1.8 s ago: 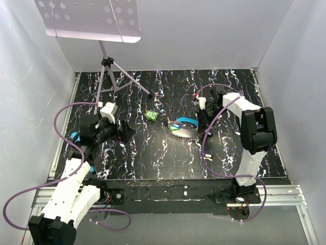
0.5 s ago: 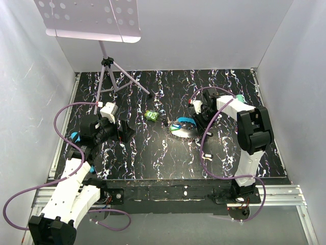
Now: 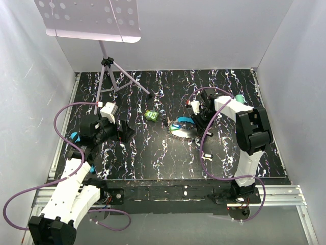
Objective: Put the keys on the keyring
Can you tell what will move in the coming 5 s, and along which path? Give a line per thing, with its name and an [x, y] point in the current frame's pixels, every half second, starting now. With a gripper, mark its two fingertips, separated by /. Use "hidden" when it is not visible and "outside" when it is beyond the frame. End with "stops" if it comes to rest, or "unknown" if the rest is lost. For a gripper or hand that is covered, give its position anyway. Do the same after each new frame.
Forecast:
large metal keyring with blue handle and keys: [184, 128] [184, 128] [184, 127] [184, 127] [182, 124] [184, 122] [189, 122] [188, 121] [188, 121] [186, 120] [184, 120]
robot's right gripper: [199, 135]/[201, 134] [201, 135]/[202, 134] [201, 133]/[201, 133] [199, 129]/[199, 129] [193, 116]/[193, 116] [190, 112]/[190, 112] [189, 110]/[189, 110] [188, 109]/[188, 109] [188, 108]/[188, 108] [186, 108]/[186, 108] [185, 108]/[185, 108]

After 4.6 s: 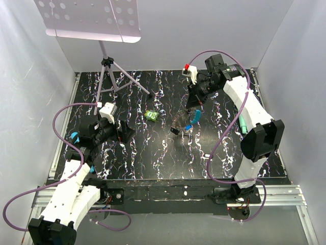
large metal keyring with blue handle and keys: [186, 120] [183, 120] [181, 120] [177, 122] [171, 130] [166, 136] [162, 138] [162, 140] [163, 141] stops
robot's left gripper: [119, 125]/[135, 130] [119, 125]/[135, 130] [119, 125]/[135, 130] [122, 123]/[137, 131] [134, 120]/[143, 135] [142, 125]/[149, 144] [150, 129]/[154, 140] [155, 129]/[158, 137] [160, 130]/[162, 134] stops
robot's right gripper: [186, 107]/[186, 107] [184, 108]/[184, 108] [182, 109]/[182, 109] [176, 109]/[176, 109] [170, 118]/[170, 118] [166, 126]/[166, 126] [164, 128]/[164, 128] [163, 130]/[163, 130] [163, 130]/[163, 130] stops

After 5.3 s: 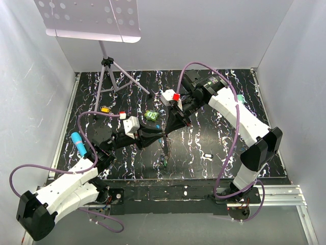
robot's left gripper: [162, 130]/[164, 134] [163, 132]/[164, 133] [163, 132]/[163, 133] [162, 130]/[162, 131] [162, 130]/[163, 130] [161, 131]/[162, 132] [145, 121]/[156, 135] [139, 126]/[151, 141] [142, 128]/[152, 142] stops
robot's right gripper: [165, 133]/[165, 133] [165, 133]/[165, 133] [164, 133]/[164, 133] [164, 131]/[164, 131] [164, 131]/[164, 131] [163, 133]/[163, 133] [165, 137]/[165, 137] [166, 129]/[166, 129] stops

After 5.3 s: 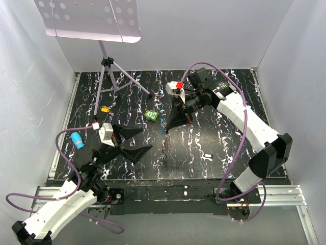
robot's left gripper: [143, 128]/[152, 144] [143, 129]/[152, 144] [153, 127]/[158, 134] [157, 126]/[159, 131] [160, 126]/[161, 129] [161, 127]/[162, 128] [162, 127]/[162, 128] [160, 127]/[161, 128] [161, 129]/[161, 130] stops

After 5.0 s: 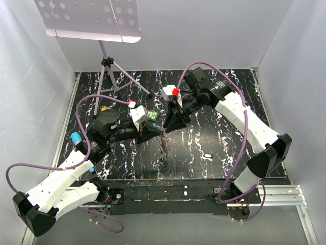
large metal keyring with blue handle and keys: [162, 141] [162, 142] [160, 142] [159, 143] [160, 143] [161, 144] [158, 145] [159, 145] [160, 146] [160, 146] [158, 146]

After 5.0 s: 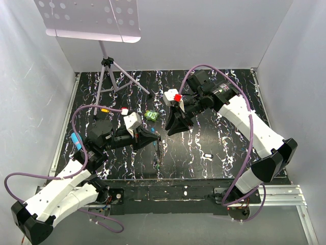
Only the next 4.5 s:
robot's right gripper: [167, 134]/[165, 130] [167, 134]/[165, 130] [167, 134]/[165, 130] [167, 134]/[165, 130] [167, 134]/[165, 130] [165, 134]/[163, 129] [161, 140]/[159, 136] [160, 141]/[158, 138] stops

